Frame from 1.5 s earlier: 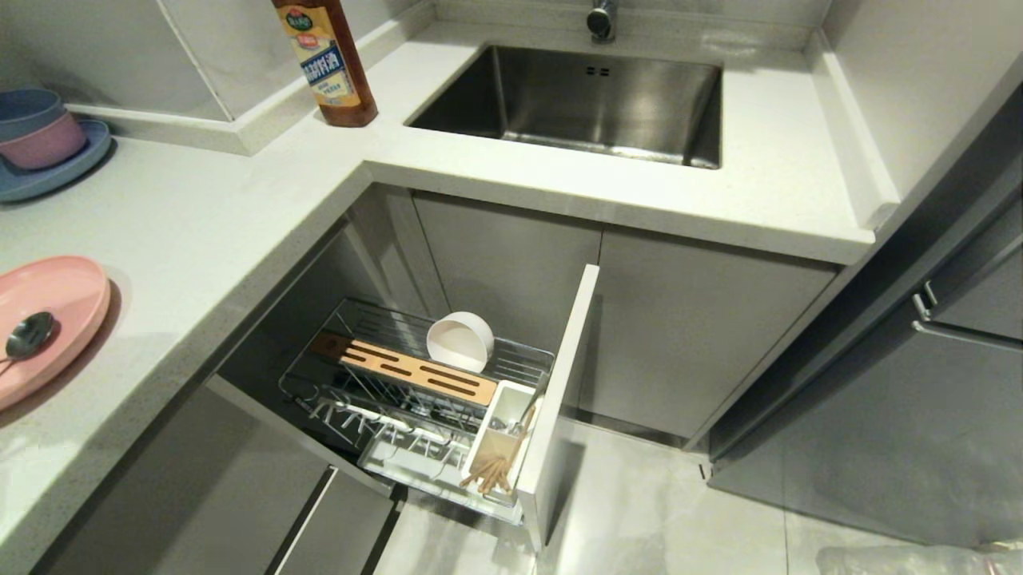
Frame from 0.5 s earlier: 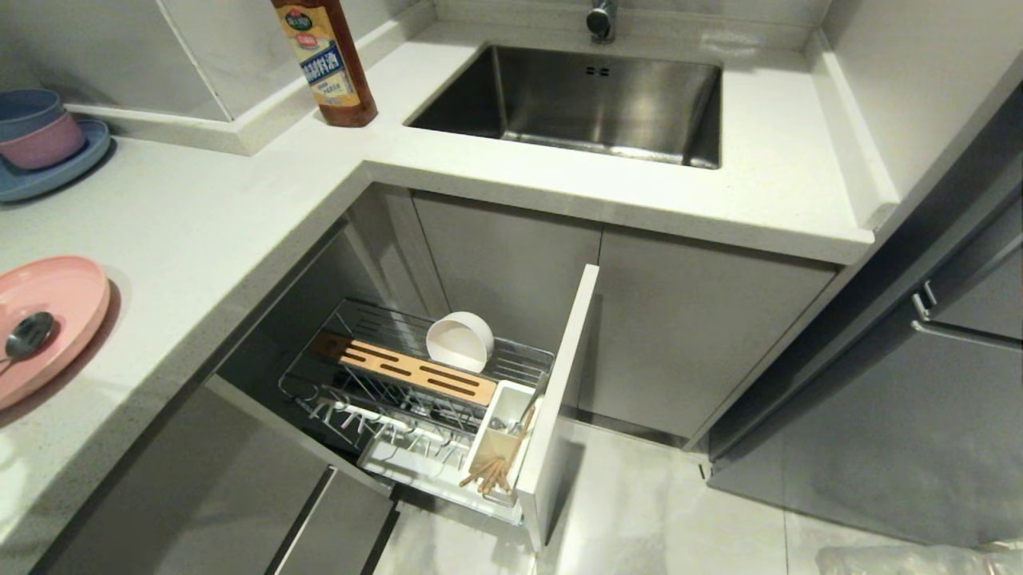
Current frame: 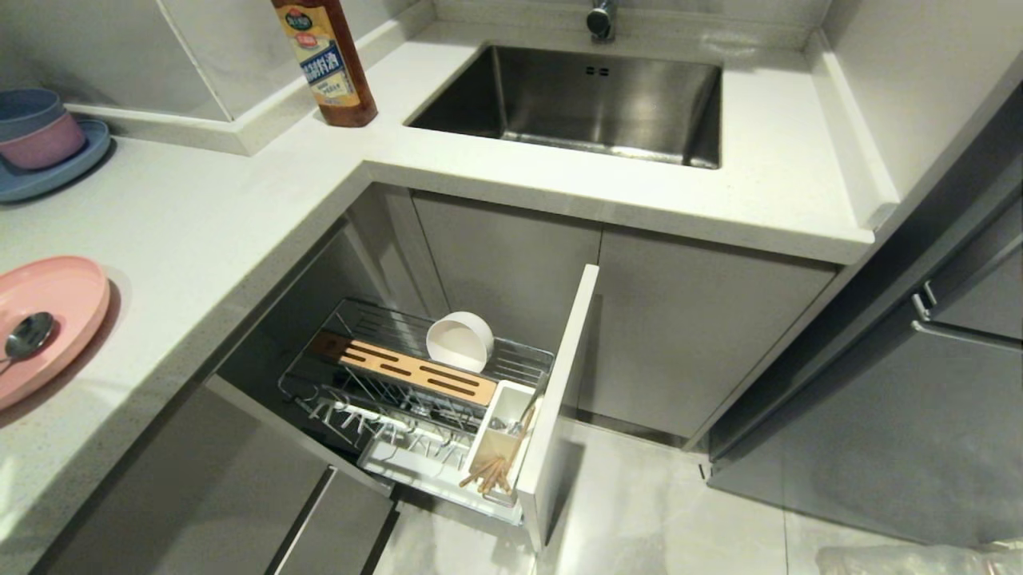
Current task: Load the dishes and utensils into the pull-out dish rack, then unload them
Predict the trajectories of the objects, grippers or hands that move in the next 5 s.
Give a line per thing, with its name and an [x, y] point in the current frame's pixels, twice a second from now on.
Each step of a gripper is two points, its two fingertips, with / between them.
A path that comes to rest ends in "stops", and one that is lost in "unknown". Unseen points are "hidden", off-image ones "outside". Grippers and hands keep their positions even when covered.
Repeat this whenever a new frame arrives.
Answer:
metal spoon: [16, 348] [16, 348] [16, 348] [16, 348] [11, 346] [6, 294] [12, 243] [87, 339] [156, 488] [231, 507] [309, 492]
robot's left gripper: outside outside outside outside outside outside outside [65, 364]/[68, 362] [121, 524]/[123, 523] [220, 515]/[222, 515] [343, 478]/[345, 478]

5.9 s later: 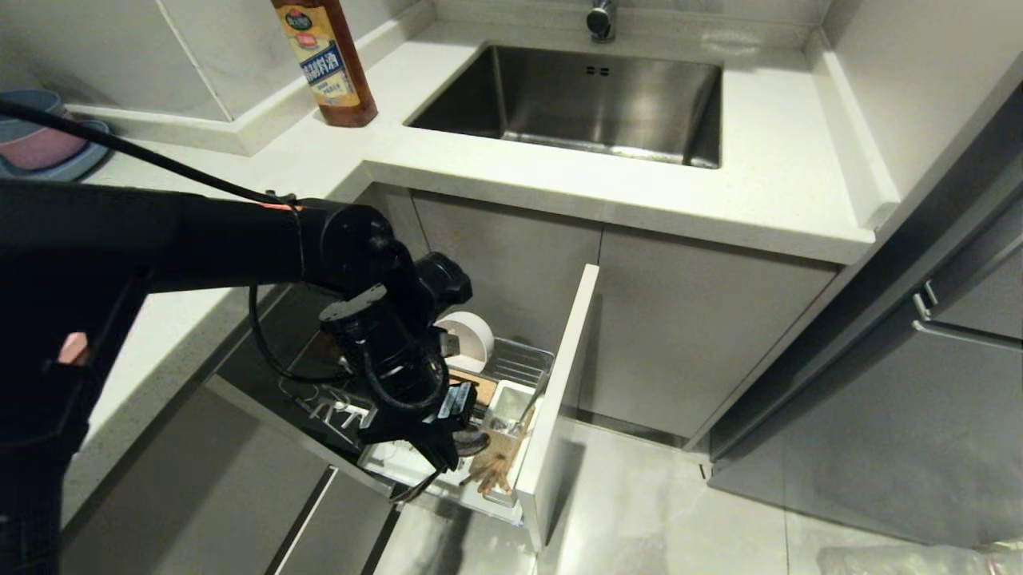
metal spoon: [443, 466] [468, 462] [482, 457] [494, 451] [502, 441] stops
robot's left gripper: [446, 463]/[448, 463] [471, 458]/[473, 457] [491, 447]/[493, 447] [502, 444]/[503, 443] [504, 428]/[505, 428] [500, 426]/[502, 426] [503, 425]/[504, 424] [484, 423]/[520, 413] [459, 392]/[510, 377] [446, 356]/[447, 355] [313, 294]/[315, 294]

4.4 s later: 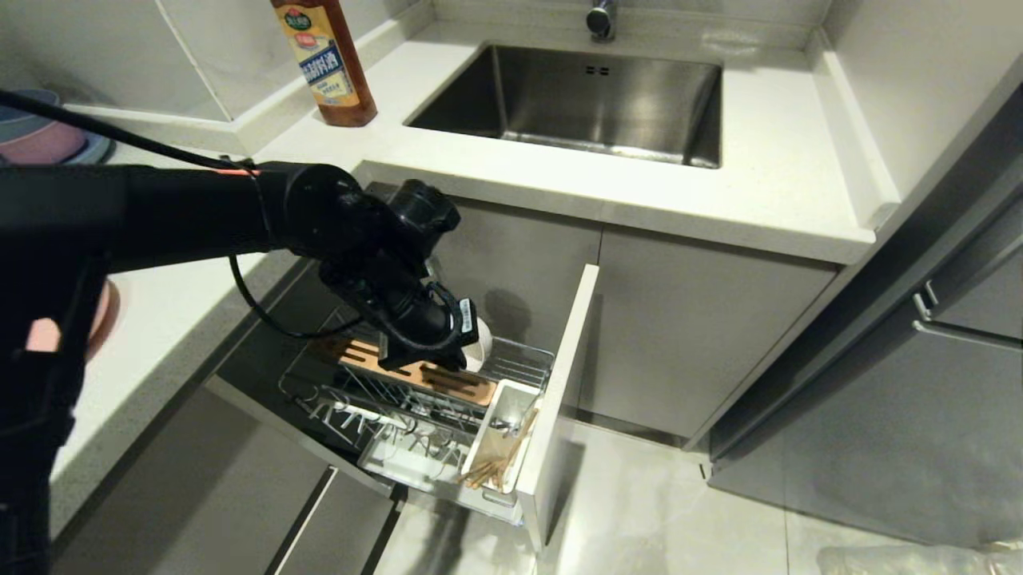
pink plate: [29, 331] [29, 331] [29, 331] [29, 331] [29, 331] [29, 331] [29, 331] [29, 331] [22, 325] [9, 299] [2, 240]
robot's left gripper: [456, 362]/[458, 362] [353, 309]/[355, 309] [101, 249]/[103, 248] outside outside/[60, 257] [9, 303]/[108, 257] [25, 309]/[125, 260] [52, 298]/[108, 271] [76, 286]/[86, 281] [42, 241]/[45, 239] outside

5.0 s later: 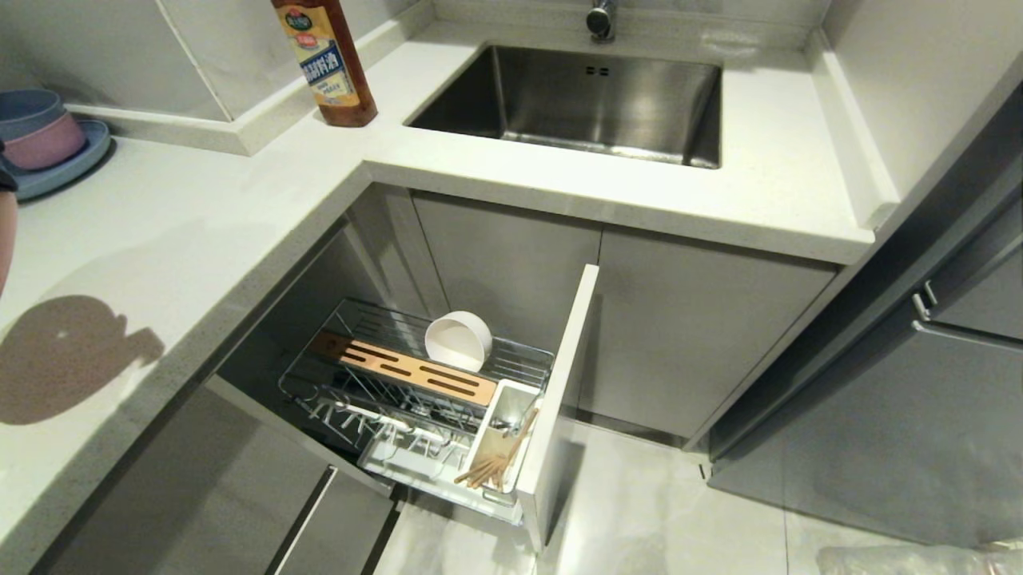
pink plate: [2, 240] [3, 228] [104, 259] [225, 277] [337, 353] [356, 367] [375, 380] [394, 392] [409, 385] [417, 380] [421, 375]
robot's left gripper: outside outside [92, 109]/[93, 107] [194, 135]/[195, 132] [317, 232]/[318, 230] [365, 290]/[366, 288] [369, 302]/[369, 300] [379, 316]/[379, 314] [387, 309]/[388, 308] [396, 308]/[396, 306] [402, 311]/[402, 310]

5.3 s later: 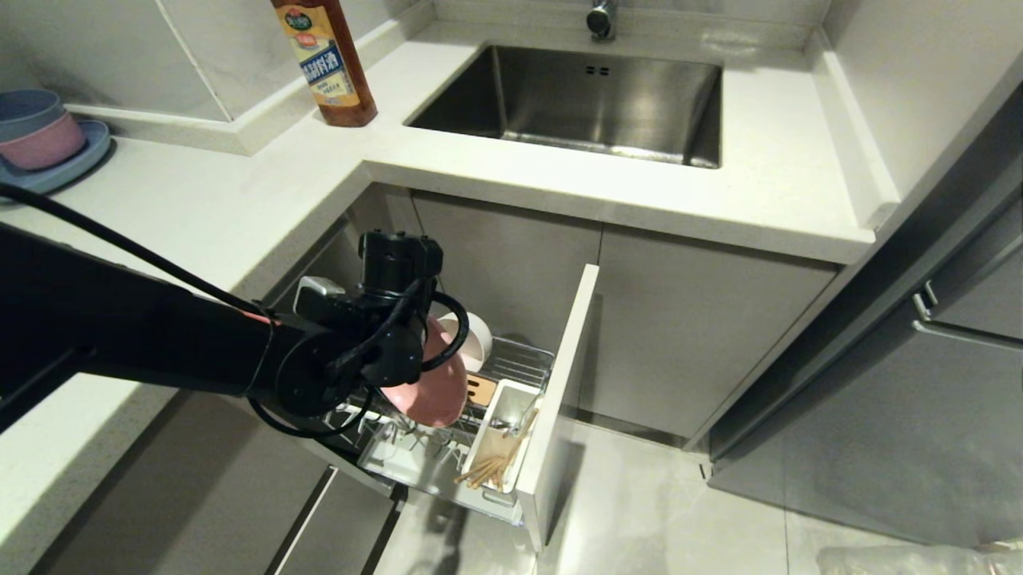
pink plate: [422, 367] [425, 367] [426, 367] [426, 369] [425, 374] [423, 380] [422, 385] [422, 388] [421, 391] stops
robot's left gripper: [403, 300]/[403, 298] [405, 298]/[405, 297] [405, 293]/[405, 292] [402, 302]/[402, 301] [397, 320]/[398, 319] [393, 333]/[394, 331] [393, 343]/[393, 342] [396, 343]/[396, 342] [397, 350]/[397, 348] [397, 350]/[397, 349] [393, 356]/[401, 336]

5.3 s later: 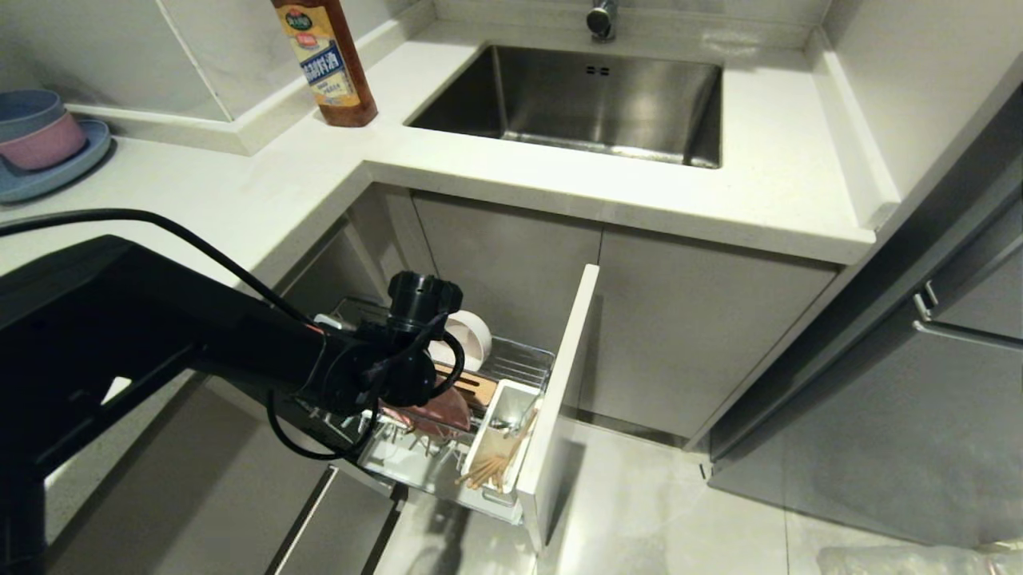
robot's left gripper: [388, 363]/[404, 325] [373, 376]/[401, 320] [358, 361]/[385, 312] [353, 306]/[354, 305] [259, 201]/[261, 200] outside outside outside outside outside outside

